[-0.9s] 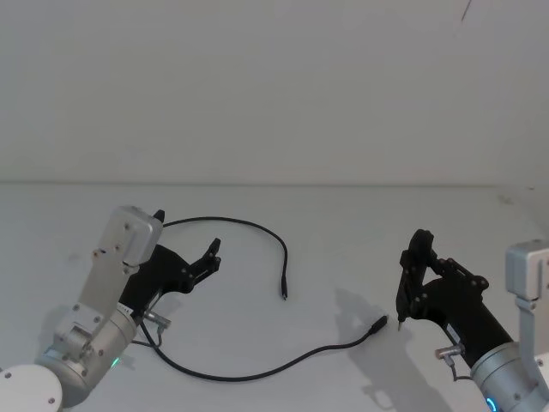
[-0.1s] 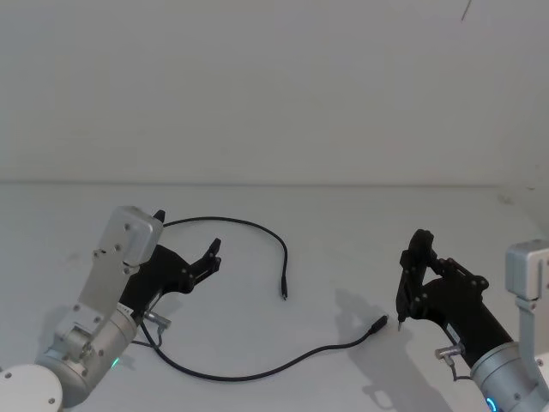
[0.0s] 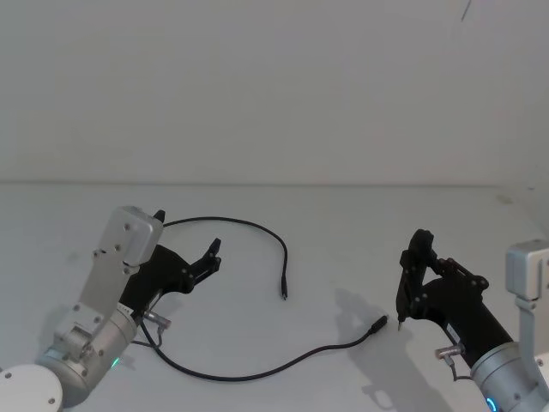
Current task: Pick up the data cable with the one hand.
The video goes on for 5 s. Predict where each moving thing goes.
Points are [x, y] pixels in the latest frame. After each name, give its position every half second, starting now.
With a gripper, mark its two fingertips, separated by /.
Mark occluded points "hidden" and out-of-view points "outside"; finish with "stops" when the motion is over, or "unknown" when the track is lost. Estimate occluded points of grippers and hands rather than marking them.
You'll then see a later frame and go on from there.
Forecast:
robot's left gripper: [165, 210]/[219, 239] [166, 210]/[220, 240] [188, 218]/[238, 253] [218, 235]/[261, 276] [261, 267]/[296, 311] [288, 296]/[320, 343] [303, 309]/[335, 356] [315, 318]/[349, 362] [320, 328]/[355, 370] [330, 335]/[356, 367] [338, 345]/[349, 357]

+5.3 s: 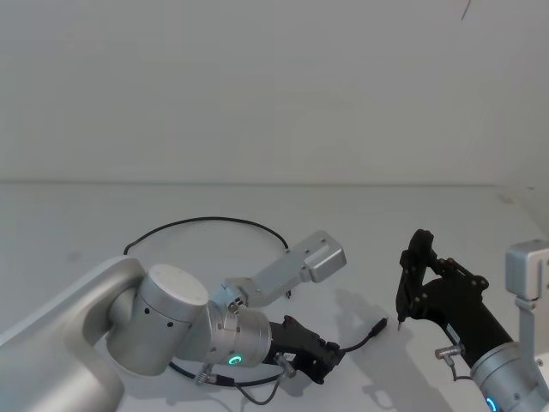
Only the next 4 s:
black data cable: [243, 305] [239, 300] [235, 295] [233, 287] [231, 281] stops
black test pen: [411, 276] [412, 248] [412, 221] [410, 196] [403, 184] [396, 186] [393, 189] [391, 192] [390, 194]
robot's left gripper: [341, 350]/[343, 353] [340, 347]/[342, 350] [330, 322]/[332, 325] [322, 300]/[325, 303] [320, 293]/[322, 297] stops
robot's right gripper: [407, 251]/[424, 247] [408, 237]/[425, 233] [411, 192]/[428, 188] [410, 167]/[427, 163] [402, 162]/[419, 157] [394, 166]/[410, 162] [390, 167]/[406, 163] stops

